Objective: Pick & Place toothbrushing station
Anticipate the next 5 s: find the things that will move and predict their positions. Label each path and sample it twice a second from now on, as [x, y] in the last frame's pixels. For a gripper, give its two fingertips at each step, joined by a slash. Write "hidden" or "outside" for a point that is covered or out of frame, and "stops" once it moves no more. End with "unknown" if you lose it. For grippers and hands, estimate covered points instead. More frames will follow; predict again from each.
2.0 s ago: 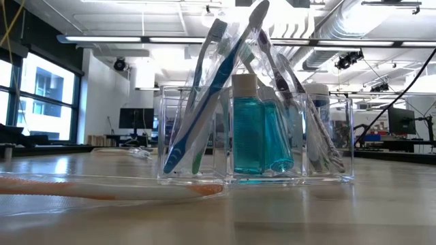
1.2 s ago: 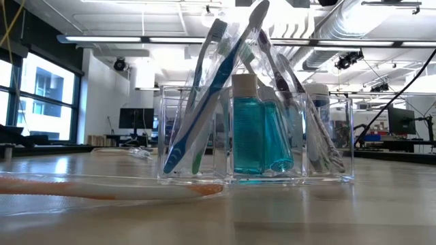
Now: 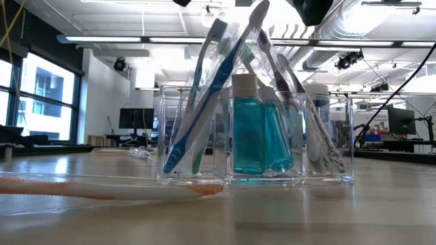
green wrapped toothbrush: hidden hidden hidden hidden [320, 4] [326, 5] [364, 7] [394, 11] [396, 16] [351, 21] [312, 26]
robot's left gripper: outside outside outside outside outside outside outside outside [147, 25]/[147, 22] [139, 63]/[137, 59] [141, 62]/[140, 56]
robot's right gripper: outside outside outside outside outside outside outside outside outside outside outside/[296, 1]

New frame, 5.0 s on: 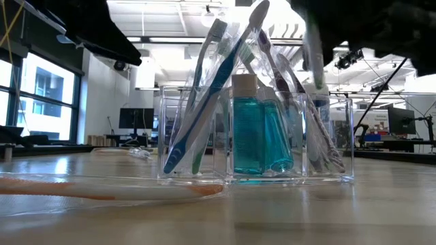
green wrapped toothbrush: [312, 26] [300, 54] [303, 66] [305, 78] [305, 90] [305, 100] [305, 102] [305, 103] [300, 100] [302, 95] [306, 90]
clear organizer with toiletries: [256, 136] [256, 136] [256, 136] [256, 136] [258, 136] [260, 136] [262, 134] [263, 132] [254, 129] [248, 134] [246, 139]
robot's right gripper: outside/[296, 1] [284, 25]/[282, 26] [284, 36]/[283, 37] [283, 52]/[282, 53] [280, 65]/[279, 67] [285, 90]/[283, 92] [285, 92]/[284, 94] [286, 89]/[282, 96] [289, 89]/[283, 99] [296, 80]/[293, 83] [298, 79]/[296, 81]

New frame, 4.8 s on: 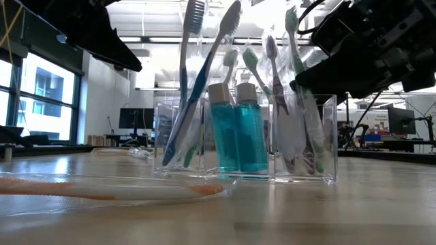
green wrapped toothbrush: [305, 90] [309, 91] [313, 93] [317, 94] [317, 96] [317, 98] stops
robot's left gripper: [142, 68]/[140, 65] [142, 68]/[140, 65] [141, 68]/[140, 65] [141, 68]/[140, 65] [139, 71]/[136, 70] [137, 73]/[134, 72] [137, 73]/[135, 72] [137, 73]/[134, 72] [135, 76]/[131, 76] stops
robot's right gripper: [296, 80]/[294, 81] [300, 78]/[295, 83] [301, 73]/[293, 82] [316, 65]/[304, 77] [369, 20]/[338, 45] [349, 64]/[339, 77] [300, 51]/[301, 58] [270, 73]/[275, 77] [260, 118]/[265, 119] [261, 138]/[267, 137] [264, 154]/[269, 153]

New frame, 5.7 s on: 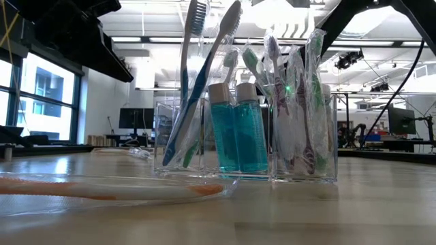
orange wrapped toothbrush: hidden [264, 114] [274, 61] hidden hidden hidden hidden hidden hidden [265, 3] [203, 4]
robot's left gripper: [132, 79]/[129, 78] [132, 79]/[128, 80] [140, 69]/[136, 65] outside outside outside outside outside outside outside outside
robot's right gripper: [272, 159]/[273, 158] [269, 142]/[269, 141] [268, 67]/[268, 67] outside outside outside outside outside outside outside outside

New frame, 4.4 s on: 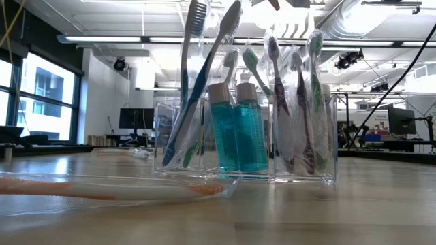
orange wrapped toothbrush: [273, 3] [211, 4] [182, 20] [178, 45] [181, 68] [183, 91] [186, 98] stops
robot's left gripper: outside outside outside [185, 32]/[185, 32] [188, 69]/[189, 68] [190, 84]/[192, 82] [194, 77]/[201, 69] [204, 53]/[212, 40] [194, 11]/outside [129, 10]/outside outside

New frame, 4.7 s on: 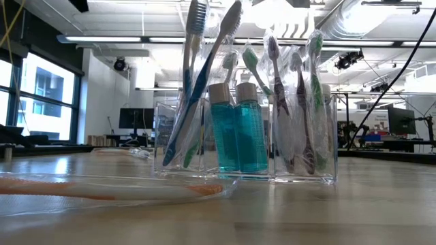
orange and white wrapped toothbrush: [111, 189] [111, 189] [111, 189] [111, 189] [111, 189] [111, 189] [99, 192] [76, 199] hidden hidden hidden
robot's left gripper: [89, 13]/outside outside [15, 55]/outside [6, 73]/outside outside outside outside outside outside outside outside

